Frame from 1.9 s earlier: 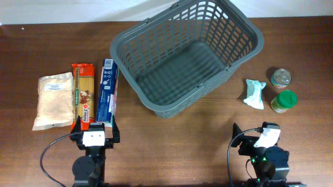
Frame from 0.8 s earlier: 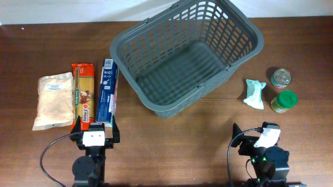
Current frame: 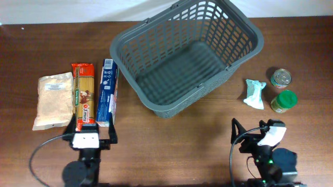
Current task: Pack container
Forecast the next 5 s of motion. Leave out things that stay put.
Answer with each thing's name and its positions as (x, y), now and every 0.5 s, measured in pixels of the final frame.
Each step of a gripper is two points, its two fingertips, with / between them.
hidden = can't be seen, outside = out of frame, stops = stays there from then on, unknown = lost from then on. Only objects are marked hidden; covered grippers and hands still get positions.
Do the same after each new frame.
robot's left gripper: (78, 115)/(110, 114) (56, 93)/(92, 91) (65, 78)/(101, 78) (72, 89)/(106, 90) (79, 89)/(111, 89) (85, 90)/(115, 91) (81, 86)/(112, 87) (68, 81)/(101, 80) stops
robot's right gripper: (235, 119)/(258, 121) (258, 89)/(291, 92) (257, 25)/(292, 27) (239, 21)/(267, 19) (235, 25)/(260, 24) (239, 29)/(254, 29) (243, 38)/(253, 38) (246, 50)/(254, 51) (247, 51)/(255, 52) (248, 50)/(254, 51) (244, 44)/(261, 45)

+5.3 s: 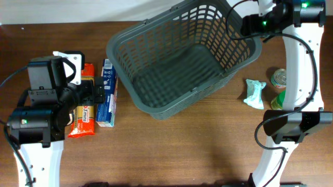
grey plastic basket: (184, 58) (184, 58) (179, 53) (179, 51) (179, 48) stops
blue tissue multipack: (107, 93) (107, 93) (107, 93) (107, 93) (107, 93) (107, 93) (107, 93) (107, 93) (108, 93) (109, 93) (87, 53)
robot's left gripper: (68, 84)/(101, 83) (69, 83)/(102, 83) (69, 83)/(102, 83) (69, 83)/(102, 83) (69, 83)/(102, 83) (69, 83)/(102, 83) (57, 64)/(93, 63) (78, 78)/(105, 78) (93, 97)/(115, 94) (109, 104)/(117, 103) (92, 68)/(96, 68)
robot's right gripper: (242, 30)/(261, 28) (234, 31)/(248, 27) (236, 40)/(240, 39) (246, 53)/(250, 53) (236, 52)/(240, 53) (229, 49)/(246, 49) (258, 22)/(283, 21) outside outside (330, 35)/outside (331, 35)/outside

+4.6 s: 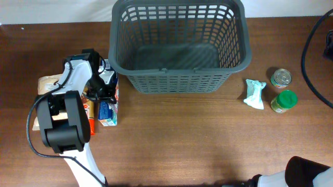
blue tissue multipack: (108, 92) (82, 43) (101, 16) (200, 33) (187, 34) (176, 39) (175, 54) stops
robot's left gripper: (111, 103)/(113, 103) (81, 49)/(85, 49) (124, 0)/(128, 5) (180, 36)/(180, 41) (167, 31)/(167, 35) (166, 38)/(167, 43) (158, 21)/(169, 44) outside/(77, 16) (62, 90)/(88, 90) (77, 101)/(99, 99) (87, 97)/(89, 97)
robot's right gripper: (330, 35)/outside (331, 35)/outside (330, 35)/outside (322, 40)/outside (322, 40)/outside (321, 40)/outside (319, 40)/outside (318, 39)/outside (319, 37)/outside (318, 36)/outside (313, 39)/outside

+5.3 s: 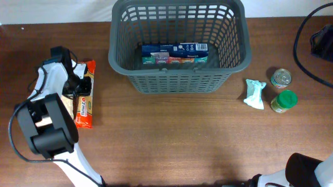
orange spaghetti packet: (84, 95) (63, 35) hidden (179, 43) (176, 58) (174, 67) stops
beige bag of grains: (54, 101) (54, 101) (54, 101) (54, 101) (54, 101) (54, 101) (54, 101) (54, 101) (54, 101) (56, 100) (64, 94)
robot's left gripper: (86, 94)/(88, 94) (63, 9)/(65, 9) (168, 6)/(169, 9) (173, 50)/(174, 52) (173, 50)/(178, 68) (131, 1)/(155, 27) (18, 61)/(50, 56) (42, 95)/(67, 89) (37, 107)/(57, 100) (46, 105)/(55, 103) (58, 98)/(58, 98)

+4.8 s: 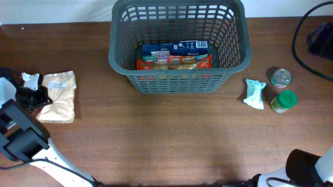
beige bag of grains: (58, 98) (72, 89) (72, 89) (72, 89) (72, 89) (73, 88) (72, 81) (63, 47) (60, 5) (140, 33) (187, 54)
robot's left gripper: (53, 102)/(53, 102) (39, 55)/(39, 55) (41, 43)/(43, 43) (58, 74)/(73, 72) (55, 88)/(77, 87) (65, 89)/(83, 89) (78, 88)/(78, 88) (78, 59)/(78, 59) outside (180, 15)/(180, 15) (179, 49)/(181, 57)

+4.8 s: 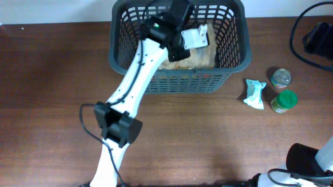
beige bag of grains: (188, 50) (184, 59) (180, 68) stops
green-lidded jar: (284, 102) (284, 102) (284, 102) (284, 102) (284, 102) (284, 102) (284, 102) (284, 102) (285, 102) (285, 101) (269, 75)
robot's left gripper: (182, 49)/(182, 49) (172, 37)/(183, 60) outside/(86, 3) (23, 60)/(55, 53) (44, 84)/(72, 76) stops
robot's right gripper: (305, 39)/outside (304, 39)/outside (329, 49)/outside (331, 69)/outside (299, 84)/(320, 98) (283, 91)/(302, 105) (279, 92)/(297, 106) (277, 96)/(294, 108) (280, 96)/(291, 105) (279, 98)/(290, 106) (313, 54)/(327, 62)

